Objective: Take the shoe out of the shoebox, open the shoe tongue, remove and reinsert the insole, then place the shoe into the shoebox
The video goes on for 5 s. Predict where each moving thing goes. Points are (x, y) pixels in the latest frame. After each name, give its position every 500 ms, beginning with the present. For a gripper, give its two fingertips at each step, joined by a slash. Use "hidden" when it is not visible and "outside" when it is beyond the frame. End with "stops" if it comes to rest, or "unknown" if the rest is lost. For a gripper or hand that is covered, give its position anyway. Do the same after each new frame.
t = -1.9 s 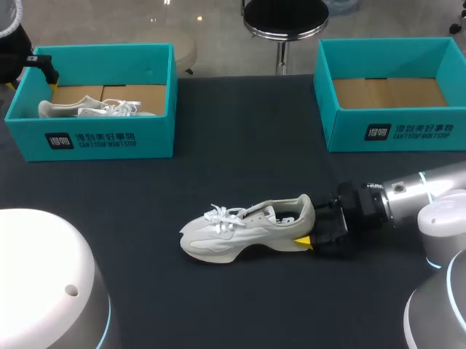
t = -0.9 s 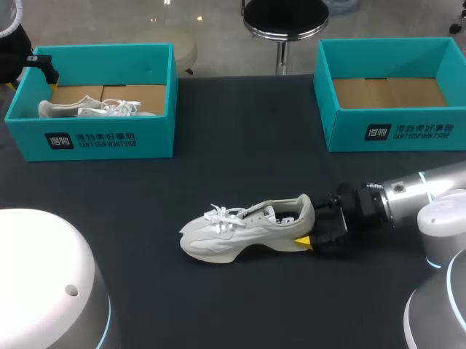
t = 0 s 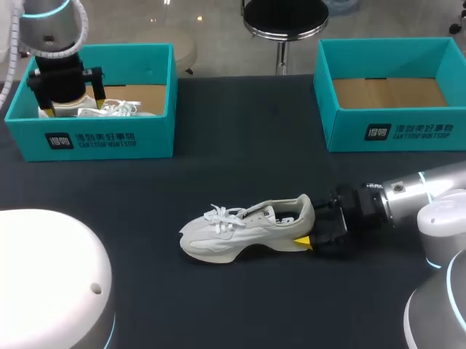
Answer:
left gripper: (54, 117)/(100, 109) (54, 120)/(99, 110) (75, 133)/(112, 117) (111, 153)/(133, 127) (137, 164)/(142, 133) (141, 161)/(137, 132) (179, 177)/(153, 151) (204, 188)/(166, 171) (218, 192)/(174, 181) (241, 199)/(195, 192) (268, 206)/(223, 200)

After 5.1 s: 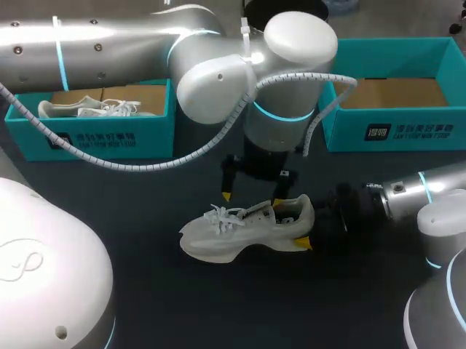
left gripper: (273, 207)/(228, 201) (282, 216)/(238, 212) (281, 221)/(239, 218) (265, 221)/(240, 219) (243, 219)/(235, 219) (230, 219)/(223, 219) (216, 219)/(210, 219) (214, 221)/(199, 221) (218, 224)/(188, 223) (223, 227)/(178, 226) (229, 212)/(188, 196)

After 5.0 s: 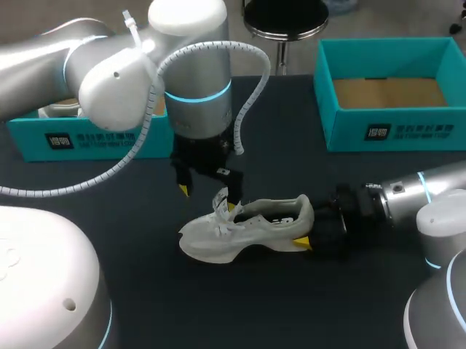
left gripper: (229, 212)/(188, 196) (228, 211)/(189, 190) (231, 211)/(194, 185) (240, 214)/(215, 180) (235, 213)/(233, 179) (244, 206)/(251, 173) (257, 206)/(265, 175) (265, 214)/(272, 184) (271, 229)/(277, 201) (271, 235)/(278, 206) (271, 238)/(278, 206)

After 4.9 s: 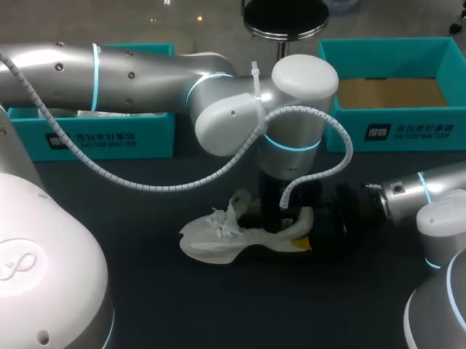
left gripper: (271, 238)/(278, 204) (272, 241)/(279, 211) (271, 239)/(276, 212) (269, 237)/(274, 213) (268, 232)/(272, 213) (269, 224)/(271, 212) (270, 217)/(272, 211) (273, 216)/(275, 211) (277, 216)/(278, 211) (281, 215)/(282, 210) (283, 210)/(285, 205)

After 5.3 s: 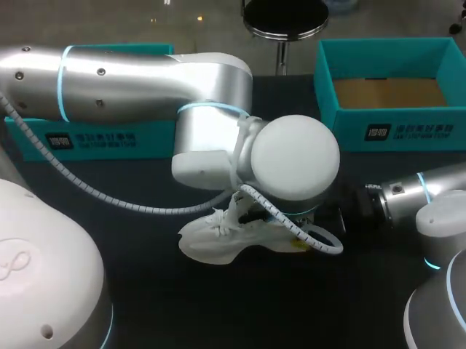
blue and black insole: (253, 219) (258, 210) (271, 201) (291, 151) (272, 135) (254, 119) (241, 105) (227, 82) (217, 69) (221, 54) (223, 47)
left gripper: (285, 204)/(287, 199) (288, 190)/(289, 186) (304, 174)/(305, 170) (306, 117)/(307, 113) (282, 100)/(282, 96) (258, 83)/(258, 79) (238, 64)/(239, 60) (219, 36)/(220, 33) (204, 17)/(205, 13) (204, 3)/(205, 2) (206, 0)/(206, 0)

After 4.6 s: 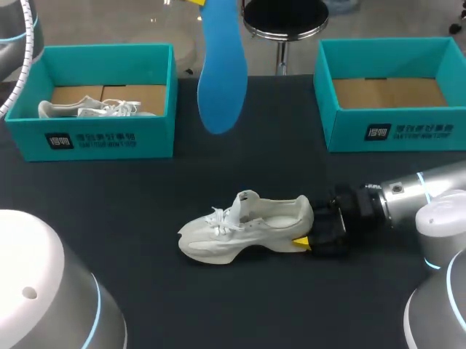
right gripper: (292, 241)/(292, 208) (292, 241)/(292, 208) (294, 241)/(293, 205) (306, 236)/(305, 200) (320, 221)/(317, 183) (331, 209)/(325, 171) (332, 210)/(327, 170) (330, 208)/(325, 169) (328, 206)/(324, 168) stops

